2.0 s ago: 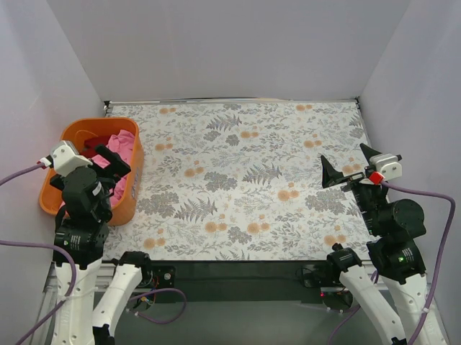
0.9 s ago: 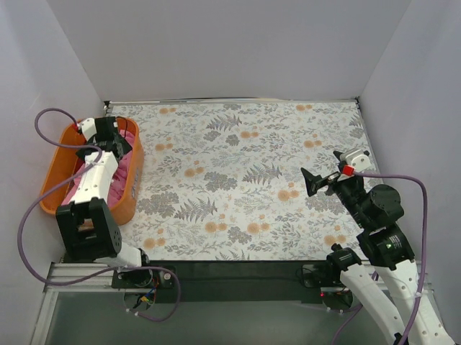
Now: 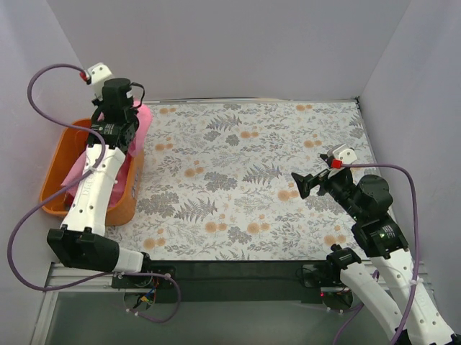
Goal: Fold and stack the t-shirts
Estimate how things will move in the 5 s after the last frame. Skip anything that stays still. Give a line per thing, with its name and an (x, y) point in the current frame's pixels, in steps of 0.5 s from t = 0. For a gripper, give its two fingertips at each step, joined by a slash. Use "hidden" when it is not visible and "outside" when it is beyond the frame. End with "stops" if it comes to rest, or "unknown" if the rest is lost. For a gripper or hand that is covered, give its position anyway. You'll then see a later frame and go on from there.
pink t-shirt: (112, 155) (221, 149) (298, 156) (277, 177) (269, 180) (263, 181) (257, 182) (252, 183) (251, 182) stops
robot's left gripper: (115, 109)/(118, 107) (239, 84)/(242, 84) (262, 118)/(266, 119) (207, 146)/(231, 144) (220, 198)/(242, 197) (232, 195)/(249, 195) (233, 195)/(235, 195) (184, 187)/(186, 187) (185, 195)/(188, 194) (180, 197)/(195, 194) (200, 210)/(219, 208)
robot's right gripper: (292, 172)/(318, 155) (293, 170)/(320, 154) (301, 169)/(331, 155) (286, 182)/(309, 173) (283, 205)/(298, 202) (288, 208)/(304, 206) (291, 212)/(292, 212) (325, 150)/(326, 150) (303, 160)/(320, 161) (296, 195)/(309, 196) (292, 190)/(305, 192)

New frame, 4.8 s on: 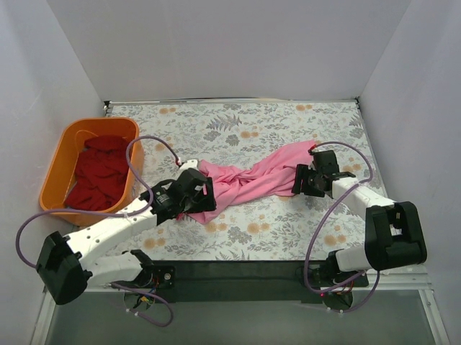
pink t-shirt: (249, 181) (249, 181) (246, 181) (243, 165) (252, 171) (256, 174) stops
robot's left gripper: (196, 205)/(214, 203) (202, 210)/(218, 208) (210, 202)/(212, 202) (179, 142)/(182, 141) (171, 159)/(174, 158) (182, 168)/(184, 167) (197, 144)/(201, 143) (176, 163)/(196, 155) (173, 183)/(191, 177) (181, 186)/(196, 181) (186, 183)/(195, 180)
robot's right gripper: (293, 191)/(306, 193) (290, 187)/(303, 189) (296, 187)/(297, 187) (325, 171)/(326, 172) (330, 172)/(331, 172) (323, 174)/(324, 175) (318, 168)/(319, 168) (310, 166)/(323, 168) (303, 169)/(319, 171) stops

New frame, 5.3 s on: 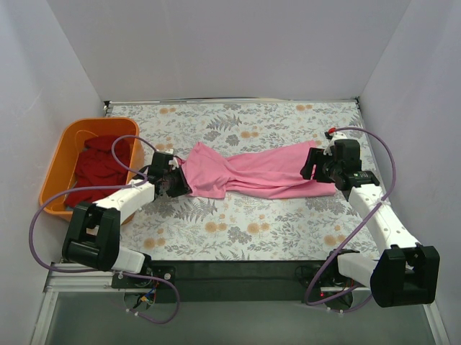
pink t-shirt: (256, 172) (256, 172) (256, 172) (255, 172) (255, 172) (255, 172) (255, 172) (255, 172) (255, 172) (255, 172) (253, 153)
robot's left gripper: (190, 192)/(193, 191) (183, 181)/(185, 180) (177, 183)/(179, 182) (177, 182)/(179, 181) (176, 182)/(178, 181) (175, 182)/(177, 181) (174, 182)/(176, 182) (174, 183)/(176, 182) (174, 183)/(176, 183) (174, 184)/(176, 183) (168, 131)/(170, 130)
robot's right gripper: (302, 171)/(318, 173) (314, 172)/(328, 175) (321, 174)/(330, 180) (321, 171)/(329, 178) (323, 171)/(333, 177) (322, 173)/(331, 172) (321, 179)/(330, 176) (321, 176)/(330, 173) (324, 174)/(330, 171) (329, 170)/(330, 170) (346, 115)/(347, 115)

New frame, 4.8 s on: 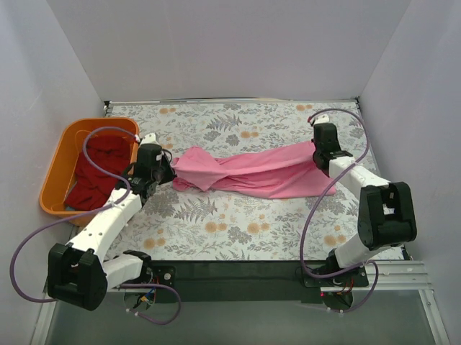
pink t-shirt: (255, 172) (251, 131) (250, 122) (233, 167) (247, 192) (249, 177) (249, 171) (251, 168) (251, 172) (251, 177) (251, 181)
robot's left gripper: (172, 171)/(174, 170) (152, 73)/(155, 72) (85, 65)/(89, 64) (93, 54)/(96, 53) (179, 114)/(181, 114) (186, 96)/(188, 96) (189, 85)/(192, 85) (189, 89)/(191, 88) (187, 114)/(189, 113) (185, 121)/(187, 120) (184, 138)/(186, 136)
robot's right gripper: (336, 152)/(337, 152) (370, 77)/(371, 77) (411, 84)/(412, 84) (391, 81)/(393, 81) (327, 126)/(328, 125) (324, 121)/(325, 120) (332, 114)/(332, 113) (336, 112)/(337, 112) (337, 125)/(337, 125) (340, 129)/(341, 129) (340, 139)/(341, 139)

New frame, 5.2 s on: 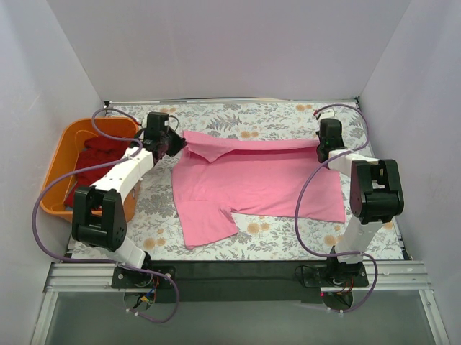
robot's left gripper: (184, 144)/(186, 142) (181, 165)/(190, 155) (177, 148)/(193, 137) (184, 141)/(196, 135) (187, 139)/(189, 138) (179, 135)/(185, 132) (175, 122)/(194, 117) (216, 156)/(226, 161) (212, 154)/(220, 160) (207, 142)/(215, 148) (204, 135)/(214, 141)
robot's right gripper: (339, 144)/(340, 143) (334, 157)/(342, 156) (328, 141)/(343, 143) (324, 145)/(335, 149) (326, 146)/(335, 150) (326, 142)/(336, 147) (305, 133)/(316, 135) (269, 161)/(279, 162) (268, 166)/(278, 166) stops

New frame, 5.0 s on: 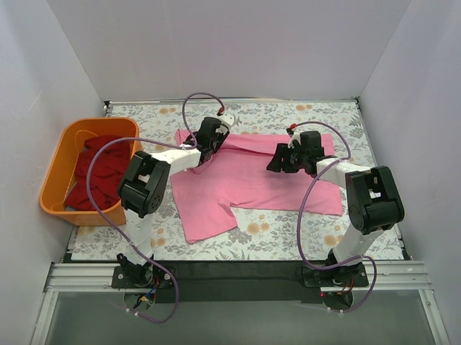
robot's left gripper: (205, 135)/(214, 141) (192, 152)/(213, 153) (188, 173)/(206, 170) (198, 171)/(205, 170) (205, 151)/(207, 151) (202, 150)/(204, 149) (203, 152)/(205, 151) (204, 152)/(206, 151) (203, 152)/(205, 151) (200, 157)/(202, 156) (194, 167)/(196, 166)
robot's right gripper: (267, 167)/(276, 168) (254, 166)/(262, 165) (234, 163)/(241, 161) (226, 158)/(233, 157) (220, 155)/(225, 156) (217, 155)/(221, 157) (224, 159)/(230, 161) (223, 156)/(228, 159) (222, 158)/(226, 160) (224, 160)/(224, 160) (230, 159)/(230, 160)

